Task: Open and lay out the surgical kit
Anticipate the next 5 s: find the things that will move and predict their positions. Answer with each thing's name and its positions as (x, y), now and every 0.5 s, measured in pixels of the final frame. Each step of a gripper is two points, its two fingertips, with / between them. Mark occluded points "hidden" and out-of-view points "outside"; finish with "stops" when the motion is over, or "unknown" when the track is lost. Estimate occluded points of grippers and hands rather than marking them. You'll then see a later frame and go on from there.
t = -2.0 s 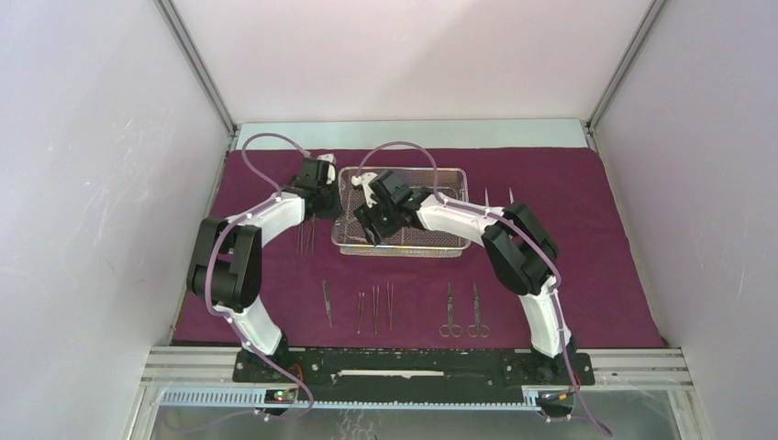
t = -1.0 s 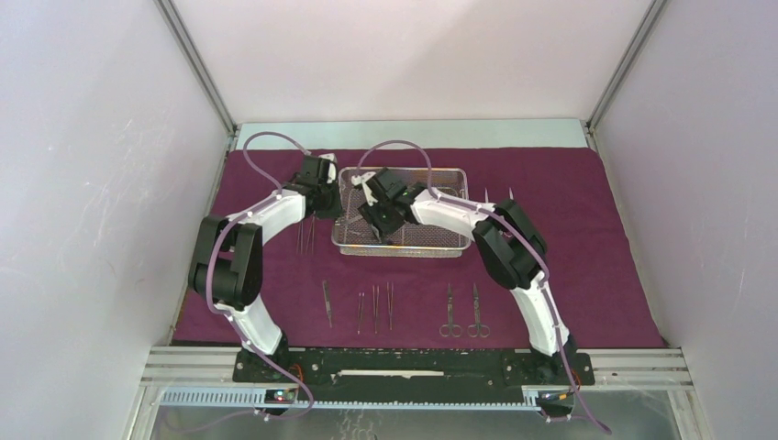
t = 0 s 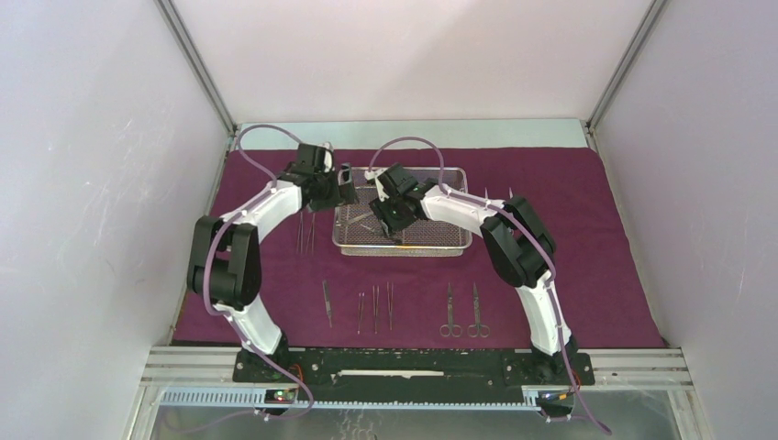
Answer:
flat steel scalpel handle: (377, 232) (379, 235) (380, 235) (381, 236) (384, 234) (390, 228) (395, 226) stops
robot's left gripper: (329, 207)/(357, 201) (327, 189)/(356, 181) (329, 210)/(356, 203) stops
robot's right gripper: (386, 234)/(399, 225) (387, 237)/(399, 229) (384, 233)/(397, 224) (380, 243)/(392, 233) (385, 237)/(386, 235) (394, 227)/(394, 227) (395, 222)/(395, 222) (393, 225)/(403, 220) (397, 235)/(406, 229) (399, 240)/(406, 236) (402, 238)/(403, 237)

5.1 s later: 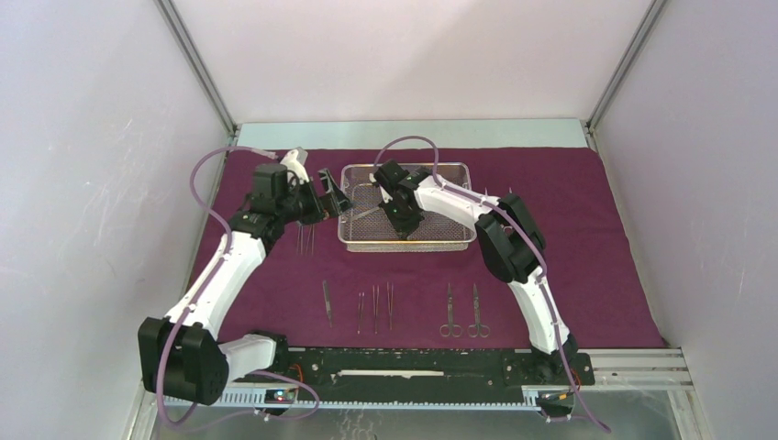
flat steel scalpel handle: (400, 226) (400, 225) (399, 221) (396, 208) (395, 204) (394, 201) (396, 204) (396, 203) (388, 207) (373, 218) (355, 259)
robot's left gripper: (326, 211)/(352, 203) (331, 211)/(356, 201) (339, 209)/(361, 196) (352, 202)/(367, 182) (359, 209)/(371, 191) (374, 200)/(386, 185) (389, 198)/(397, 187) (396, 193)/(396, 193) (396, 194)/(396, 194) (382, 191)/(382, 191) (356, 239)/(356, 239)
robot's right gripper: (403, 237)/(403, 237) (403, 235)/(403, 235) (402, 230)/(402, 230) (404, 222)/(404, 222) (403, 218)/(403, 218) (402, 216)/(402, 216) (404, 218)/(404, 218) (403, 217)/(404, 216) (392, 214)/(418, 207) (404, 205)/(433, 199) (410, 202)/(439, 196)

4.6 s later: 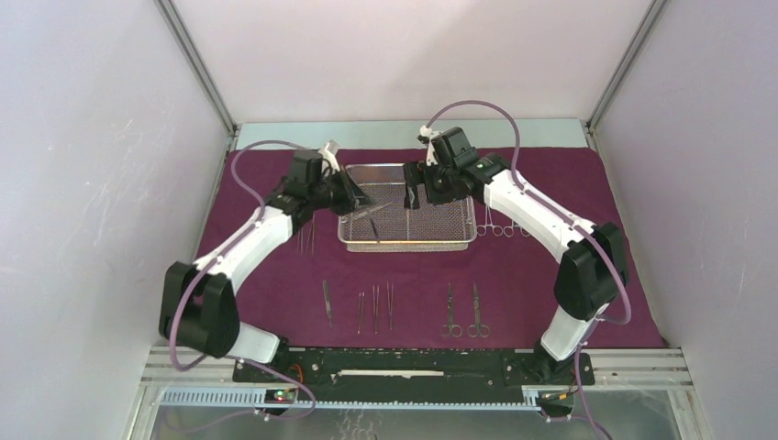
flat steel scalpel handle: (370, 221) (349, 273) (339, 293) (338, 301) (339, 305) stops
robot's left gripper: (374, 202)/(374, 202) (352, 250)/(352, 250) (341, 274)/(341, 274) (340, 285)/(340, 285) (337, 285)/(337, 285) (336, 288)/(336, 288) (335, 289)/(335, 289) (331, 288)/(335, 287) (324, 279)/(340, 275) (317, 268)/(347, 262) (321, 263)/(351, 258)
robot's right gripper: (406, 206)/(435, 199) (411, 202)/(439, 196) (410, 202)/(438, 196) (412, 200)/(440, 195) (412, 200)/(440, 195) (413, 199)/(440, 194) (413, 200)/(440, 194) (413, 200)/(440, 194) (413, 200)/(440, 195) (415, 200)/(443, 196) (401, 189)/(431, 184)

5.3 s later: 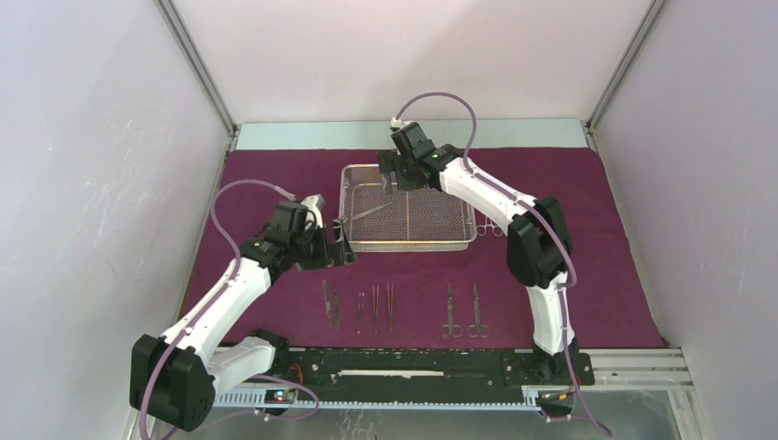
robot's right gripper: (389, 188)/(418, 182) (376, 189)/(405, 181) (369, 201)/(396, 191) (370, 206)/(397, 195) (371, 206)/(398, 196) (377, 211)/(404, 200) (379, 215)/(405, 205) (364, 218)/(384, 204) (366, 225)/(378, 214) (374, 218)/(376, 217) (378, 217)/(378, 216)

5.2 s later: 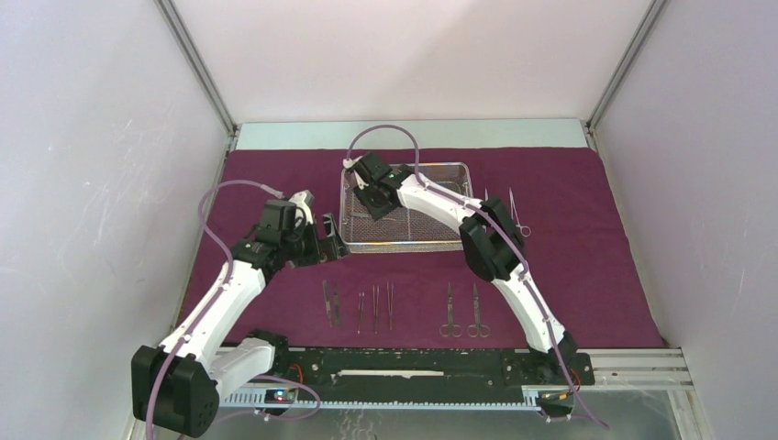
slim silver scalpel handle: (372, 216) (375, 217) (371, 214) (371, 209) (375, 201) (380, 197) (386, 194) (387, 192) (381, 196) (365, 219) (360, 227)
robot's left gripper: (318, 257)/(347, 251) (318, 257)/(347, 251) (317, 257)/(346, 251) (317, 257)/(346, 250) (318, 257)/(346, 250) (336, 237)/(358, 221) (354, 199)/(366, 182) (361, 190)/(372, 174) (373, 188)/(382, 176) (368, 187)/(377, 174) (314, 176)/(324, 159)
robot's right gripper: (374, 218)/(381, 213) (362, 214)/(374, 205) (367, 217)/(371, 214) (369, 216)/(370, 215) (378, 207)/(378, 207) (382, 207)/(382, 207) (392, 198)/(392, 198) (391, 199)/(391, 199) (389, 195)/(389, 195) (390, 201)/(391, 201) (370, 214)/(380, 210)

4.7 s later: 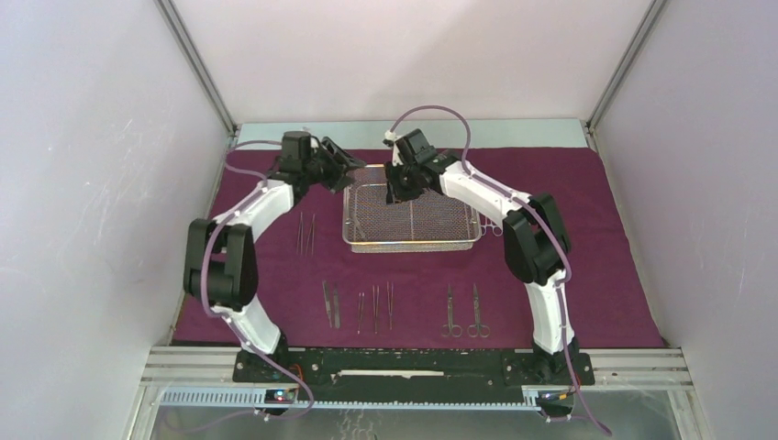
robot's left gripper: (354, 178)/(364, 164) (302, 187)/(312, 169) (296, 203)/(307, 184) stops
robot's right gripper: (387, 203)/(393, 202) (360, 217)/(371, 212) (362, 234)/(371, 228) (362, 233)/(369, 228) (368, 227)/(368, 227) (369, 221)/(369, 221) (366, 227)/(374, 222) (370, 229)/(370, 229) (373, 227)/(373, 227) (376, 223)/(376, 223) (367, 226)/(377, 220)

